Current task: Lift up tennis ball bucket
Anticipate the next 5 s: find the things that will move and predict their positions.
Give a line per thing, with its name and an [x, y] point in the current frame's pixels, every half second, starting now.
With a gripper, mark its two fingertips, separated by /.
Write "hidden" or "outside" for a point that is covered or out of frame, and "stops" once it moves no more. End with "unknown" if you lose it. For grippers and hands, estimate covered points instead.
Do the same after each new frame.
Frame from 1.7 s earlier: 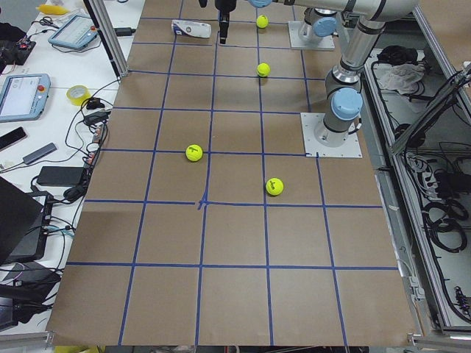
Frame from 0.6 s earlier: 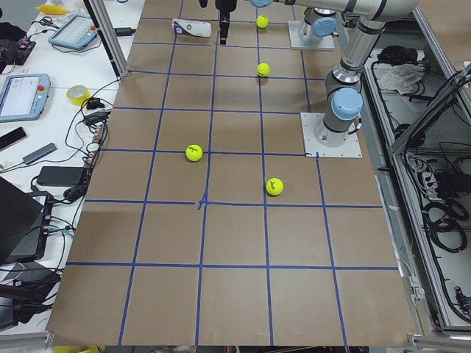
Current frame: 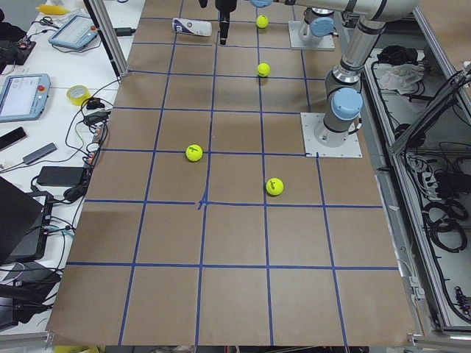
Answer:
white tennis ball can: [192, 27] [192, 27] [192, 27] [192, 27] [192, 27] [192, 27] [192, 27] [191, 27] [193, 28] [195, 30] [195, 37]
left gripper: outside outside outside [177, 23]/[178, 15] [176, 28]/[178, 19] [176, 31]/[178, 22] [177, 32]/[178, 23] [176, 33]/[177, 24] [179, 35]/[178, 27] [183, 37]/[178, 30] [187, 46]/[180, 40]

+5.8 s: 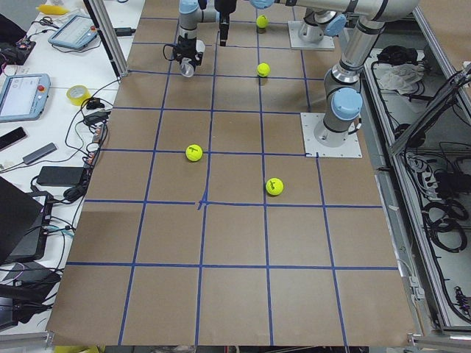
white tennis ball can: [192, 59] [194, 69] [195, 75] [195, 77] stops
left gripper: [195, 68]/[182, 65] [200, 77]/[185, 76] [204, 82]/[188, 82] [203, 78]/[186, 77] [201, 71]/[182, 70] [200, 56]/[179, 55] [198, 27]/[177, 26] outside outside outside outside
right gripper: [223, 46]/[223, 41] [223, 46]/[223, 41] [224, 46]/[224, 41] [223, 47]/[223, 42] [222, 47]/[223, 42] [220, 51]/[220, 46] [212, 64]/[212, 58] [201, 85]/[201, 78] [196, 95]/[196, 88] stops

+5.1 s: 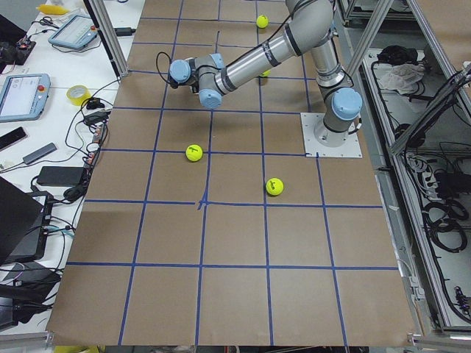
white tennis ball can: [194, 79] [190, 74] [185, 69] [183, 68] [185, 71] [188, 71] stops
right gripper: [197, 93]/[197, 89] [194, 80]/[193, 76] [191, 67]/[190, 64] [190, 59]/[189, 56] [191, 56]/[190, 53] [194, 55]/[193, 53] [196, 55]/[195, 53] [199, 55]/[198, 52] [197, 54]/[197, 52] [195, 54]/[194, 52] [192, 54]/[191, 52]

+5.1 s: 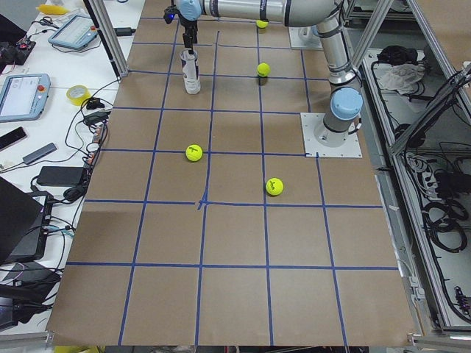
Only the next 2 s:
right gripper: [191, 54]/[191, 51] [203, 46]/[203, 43] [215, 38]/[215, 34] stops

